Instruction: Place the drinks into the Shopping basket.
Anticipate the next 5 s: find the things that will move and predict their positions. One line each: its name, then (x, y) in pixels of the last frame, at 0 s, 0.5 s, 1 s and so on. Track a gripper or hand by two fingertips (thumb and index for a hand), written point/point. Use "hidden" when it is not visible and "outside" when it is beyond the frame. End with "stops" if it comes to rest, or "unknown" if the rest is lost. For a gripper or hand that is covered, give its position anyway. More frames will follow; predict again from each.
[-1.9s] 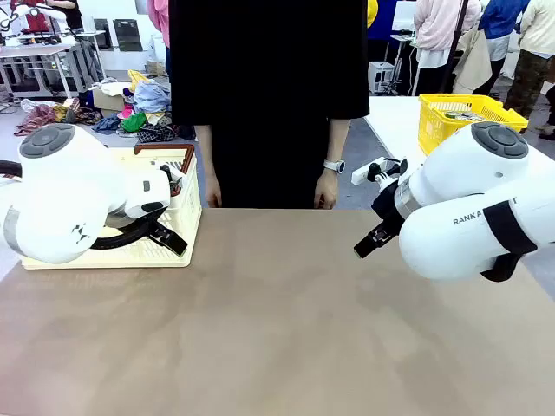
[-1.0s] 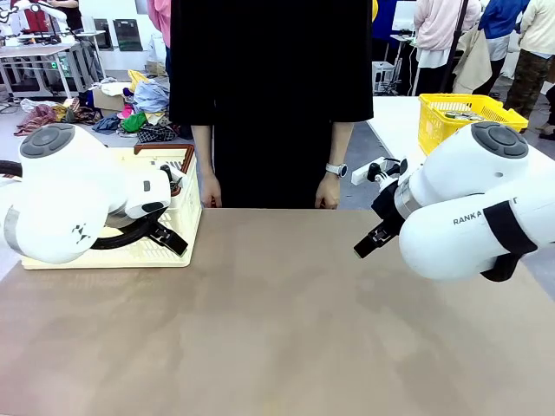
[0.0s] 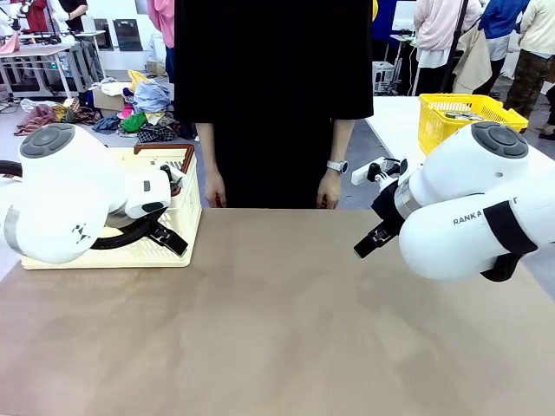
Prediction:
green drink can: (451, 129) (451, 129) (451, 129) (451, 129) (451, 129) (451, 129) (450, 125) (426, 133) (369, 167) (267, 279) (247, 314)
hand on the left: (224, 206)/(218, 211) (224, 206)/(218, 211) (225, 206)/(218, 211) (229, 206)/(222, 212) (247, 206)/(238, 213) (284, 207)/(276, 214) (301, 206)/(295, 214) (278, 204)/(273, 213) (243, 206)/(237, 213) (216, 182)/(212, 185) (219, 175)/(217, 179)
hand on the right: (318, 206)/(327, 211) (320, 206)/(329, 211) (318, 206)/(327, 211) (319, 205)/(328, 209) (343, 190)/(350, 193) (406, 141)/(417, 143) (443, 111)/(458, 112) (421, 122)/(436, 125) (364, 151)/(384, 164) (256, 264)/(285, 283) (237, 299)/(267, 323)
robot's left gripper: (182, 254)/(154, 236) (181, 280)/(153, 264) (157, 224)/(131, 238) outside outside outside stops
robot's right gripper: (387, 235)/(358, 254) (388, 272)/(358, 286) (426, 262)/(406, 245) outside outside outside stops

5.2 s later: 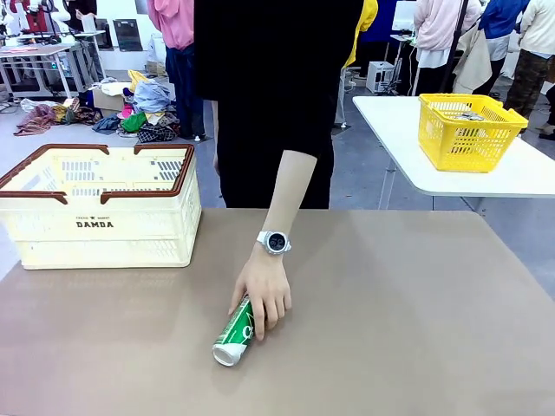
hand on the left: (220, 172)/(219, 177) (221, 187)/(218, 191) (224, 188)/(220, 191) (221, 180)/(218, 184) (228, 194)/(224, 198) (240, 203)/(235, 209) (241, 205)/(236, 211) (237, 203)/(231, 209) (226, 197)/(220, 203) (220, 192)/(214, 199) outside
hand on the right: (230, 313)/(260, 339) (278, 249)/(298, 266) (292, 233)/(297, 244) (271, 243)/(276, 258) (311, 196)/(319, 198) (347, 204)/(355, 208) (341, 208)/(350, 212) (337, 203)/(345, 208) (317, 196)/(325, 204) (310, 198)/(317, 206) (320, 203)/(328, 208)
robot's left gripper: outside outside outside outside outside outside (135, 219)/(111, 241) (221, 284)/(187, 287) (222, 281)/(189, 283) (284, 342)/(237, 327) (278, 327)/(237, 306)

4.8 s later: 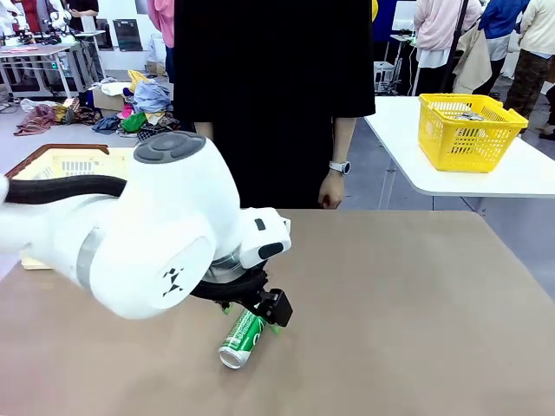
green drink can: (246, 332) (246, 332) (246, 332) (246, 332) (246, 332) (248, 322) (244, 224) (229, 161) (199, 137) (160, 124) (129, 146)
robot's left gripper: (276, 328)/(232, 309) (281, 327)/(241, 307) (269, 338)/(232, 320) (273, 348)/(237, 329) (264, 344)/(238, 329) (263, 339)/(242, 326) (265, 217)/(235, 211) (251, 168)/(221, 167) (252, 170)/(222, 168) (168, 120)/(142, 124) (144, 154)/(121, 157)

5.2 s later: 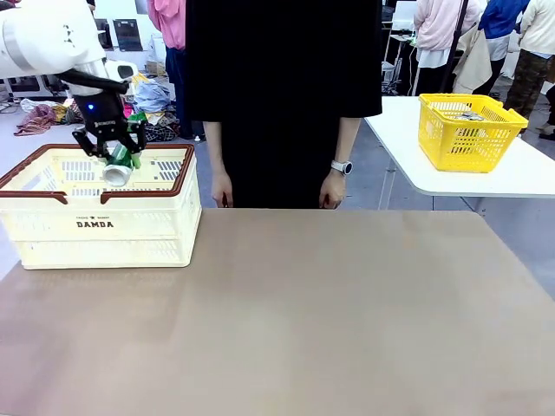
green drink can: (122, 160) (118, 190) (119, 211) (120, 216) (133, 231) (152, 230) (165, 229) hidden hidden hidden hidden
blue drink can: (464, 128) (464, 128) (464, 128) (464, 128) (464, 128) (464, 128) (464, 128) (464, 128) (458, 113) (435, 98) (390, 183)
hand on the left: (232, 206)/(225, 211) (232, 206)/(225, 211) (231, 206)/(224, 211) (232, 206)/(225, 211) (247, 206)/(239, 212) (283, 207)/(276, 216) (308, 205)/(302, 214) (300, 202)/(295, 211) (295, 203)/(289, 211) (285, 206)/(279, 213) (250, 202)/(244, 209)
hand on the right: (321, 205)/(329, 208) (322, 205)/(330, 209) (322, 205)/(329, 209) (322, 205)/(330, 208) (330, 199)/(337, 202) (354, 172)/(359, 174) (422, 101)/(435, 98) (456, 114)/(475, 112) (452, 105)/(469, 101) (430, 97)/(448, 89) (380, 176)/(405, 183)
robot's left gripper: (138, 168)/(115, 170) (134, 201)/(112, 202) (135, 217)/(113, 218) (134, 217)/(112, 218) (139, 213)/(104, 215) (139, 183)/(102, 189) (117, 103)/(82, 132) outside outside outside outside

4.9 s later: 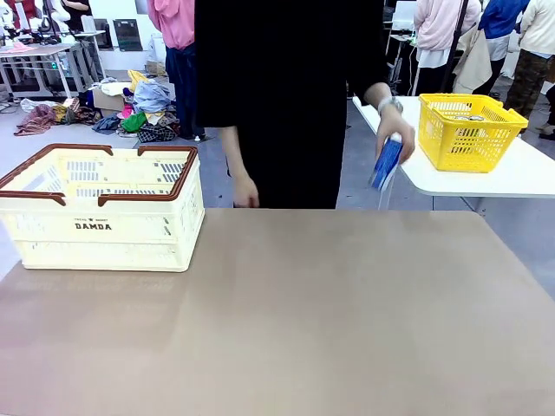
blue drink can: (387, 163) (403, 264) (417, 295) stops
hand on the left: (258, 206)/(251, 213) (222, 187)/(218, 192) (221, 190)/(218, 193) (236, 205)/(230, 210) (250, 205)/(243, 211) (251, 205)/(244, 211) (249, 204)/(242, 209) (249, 204)/(242, 208) (251, 205)/(243, 211) (245, 205)/(238, 210) (244, 205)/(236, 210)
hand on the right: (377, 156)/(401, 162) (389, 258)/(421, 265) (400, 278)/(450, 292) (356, 185)/(364, 186) (344, 203)/(349, 206) (350, 205)/(357, 209) (347, 198)/(353, 202) (336, 197)/(343, 200) (338, 196)/(343, 199) (332, 198)/(338, 202) (331, 199)/(338, 203)
robot's right gripper: outside outside outside outside outside/(542, 245) (499, 269)/(467, 272) (481, 271)/(437, 269) (459, 276)/(410, 268) (443, 285)/(397, 279) (435, 292)/(390, 287) (432, 299)/(399, 297)

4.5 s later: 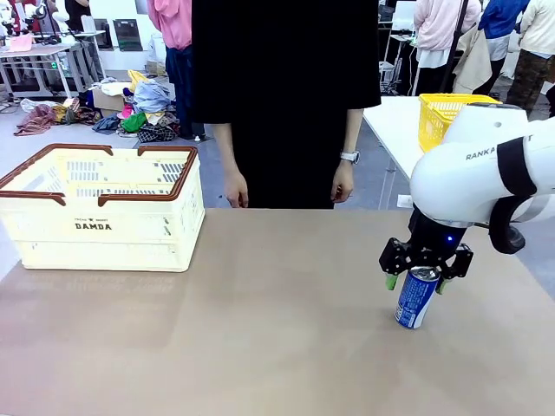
blue drink can: (417, 295) (419, 294) (422, 293) (392, 277) (315, 236) (256, 248) (238, 270) (240, 274) (241, 278) (238, 283) (238, 283)
robot's right gripper: (435, 292)/(390, 287) (432, 299)/(399, 297) (436, 305)/(406, 303) (439, 267)/(409, 266) (360, 215)/(332, 215) (259, 242)/(231, 244) (251, 272)/(223, 277) (252, 270)/(224, 275) (254, 278)/(227, 280) (252, 283)/(223, 284) (269, 246)/(222, 247)

